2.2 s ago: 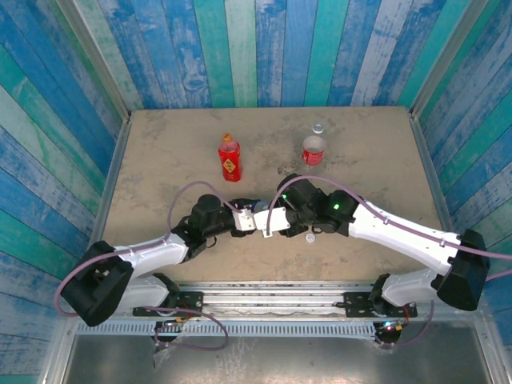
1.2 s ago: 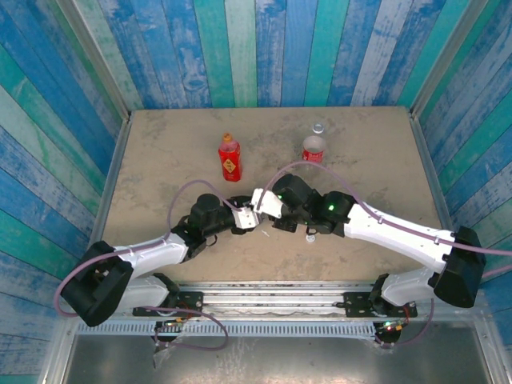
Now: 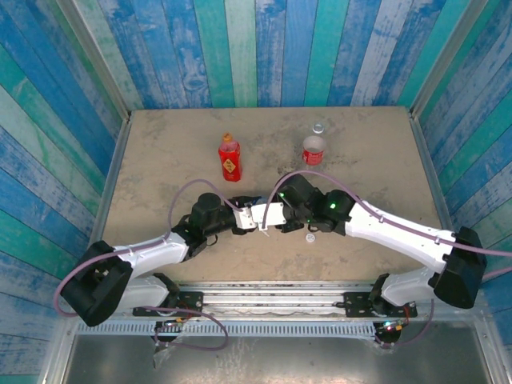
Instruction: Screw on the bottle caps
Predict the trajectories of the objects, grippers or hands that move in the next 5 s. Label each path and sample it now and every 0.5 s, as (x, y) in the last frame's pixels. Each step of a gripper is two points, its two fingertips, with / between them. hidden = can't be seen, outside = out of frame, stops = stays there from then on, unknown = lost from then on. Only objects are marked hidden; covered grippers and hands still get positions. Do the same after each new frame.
robot's right gripper: (272, 217)/(269, 204) (268, 210)/(272, 202) (271, 214)/(280, 201) (273, 218)/(272, 201) (270, 214)/(270, 205) (267, 209)/(273, 205) (274, 224)/(277, 205) (272, 217)/(271, 205) (271, 215)/(273, 207) (276, 221)/(281, 203) (266, 212)/(272, 195)

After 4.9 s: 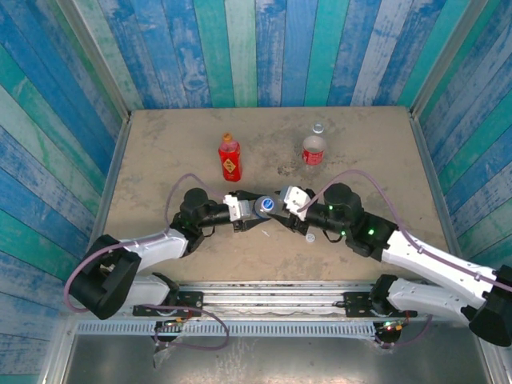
blue-label water bottle: (262, 208) (268, 192) (273, 177) (275, 169) stops
blue and white cap: (267, 204) (271, 185) (275, 166) hidden hidden hidden hidden (276, 152) stops
clear bottle with red label: (314, 150) (314, 150) (314, 150) (314, 150) (314, 150) (314, 150) (314, 150) (309, 156) (290, 182) (269, 205) (267, 207)
robot's left gripper: (267, 198)/(270, 218) (266, 196)/(270, 220) (245, 190)/(260, 215) (236, 190)/(255, 211) (237, 191)/(255, 212) (241, 189)/(259, 210) (246, 189)/(262, 211) (247, 189)/(262, 212) (257, 184)/(270, 209) (265, 186)/(274, 212) (267, 190)/(274, 208)
robot's right gripper: (269, 214)/(276, 195) (265, 209)/(268, 200) (281, 174)/(288, 169) (269, 155)/(277, 152) (261, 158)/(283, 147) (285, 142)/(314, 127) (309, 123)/(332, 117) (310, 130)/(317, 127) (278, 175)/(282, 168) (260, 191)/(262, 183) (259, 191)/(262, 183)

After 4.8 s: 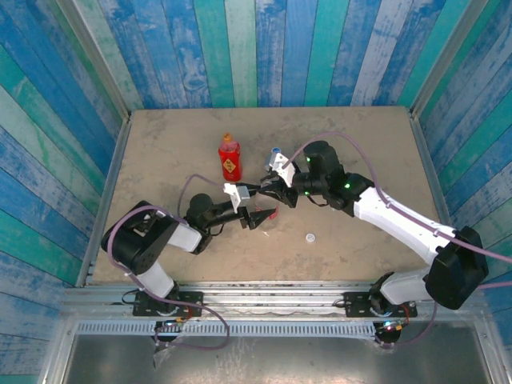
white cap: (310, 238) (310, 238) (310, 238) (310, 238) (310, 238) hidden hidden hidden (281, 175) hidden hidden
robot's right gripper: (259, 191)/(262, 183) (259, 191)/(261, 183) (270, 188)/(284, 170) (308, 202)/(328, 193) (308, 233)/(323, 228) (305, 238)/(316, 233) (307, 238)/(314, 235) (300, 215)/(308, 211) (285, 184)/(293, 179) (264, 181)/(271, 174) (281, 176)/(296, 169)

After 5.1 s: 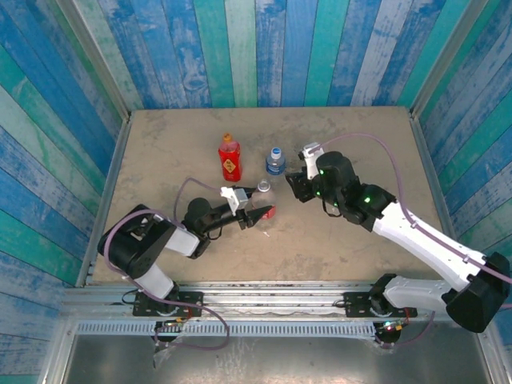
clear bottle with red label: (264, 206) (258, 204) (251, 202) (248, 201) (248, 201) (248, 201) (251, 202) (261, 202) (271, 205) stops
white cap: hidden hidden hidden hidden hidden hidden hidden hidden (294, 175) (283, 169) (277, 179)
robot's left gripper: (262, 190)/(270, 206) (248, 188)/(258, 202) (244, 187)/(255, 201) (244, 187)/(255, 201) (244, 187)/(255, 201) (244, 187)/(256, 201) (247, 188)/(257, 203) (260, 189)/(269, 204) (271, 190)/(277, 205) stops
robot's right gripper: (287, 176)/(302, 170) (277, 196)/(289, 190) (265, 198)/(276, 192) (264, 197)/(273, 191) (264, 198)/(271, 194) (265, 205)/(271, 201) (281, 210)/(288, 207) (287, 194)/(294, 191) (294, 177)/(301, 172) (278, 171)/(285, 166) (274, 180)/(280, 175)

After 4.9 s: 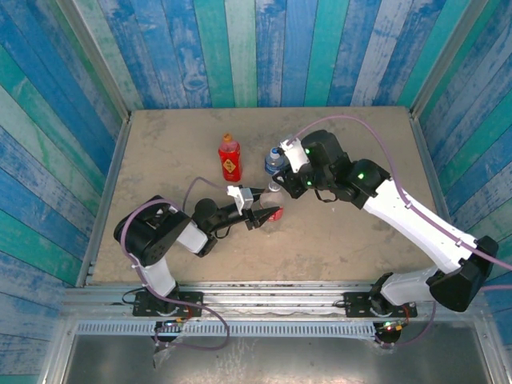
robot's right gripper: (274, 178)/(281, 172) (270, 183)/(276, 178) (270, 185)/(277, 179) (268, 186)/(275, 180) (268, 186)/(274, 180) (269, 190)/(279, 179) (275, 182)/(285, 172) (274, 180)/(279, 175) (274, 183)/(278, 180) (277, 187)/(280, 185) (279, 184)/(286, 179)

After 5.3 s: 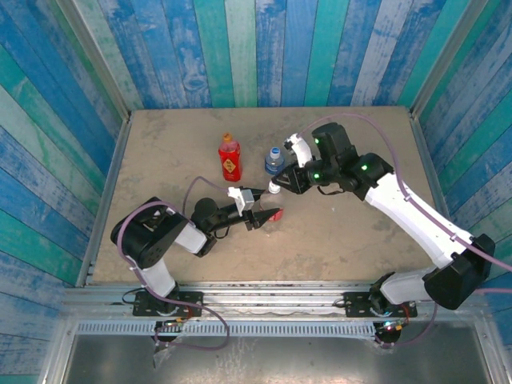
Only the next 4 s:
robot's right gripper: (273, 181)/(278, 178) (277, 194)/(280, 192) (278, 177)/(283, 174) (277, 193)/(279, 192) (279, 177)/(285, 174) (276, 187)/(278, 185) (277, 180)/(283, 176) (275, 182)/(277, 180) (278, 202)/(285, 190)

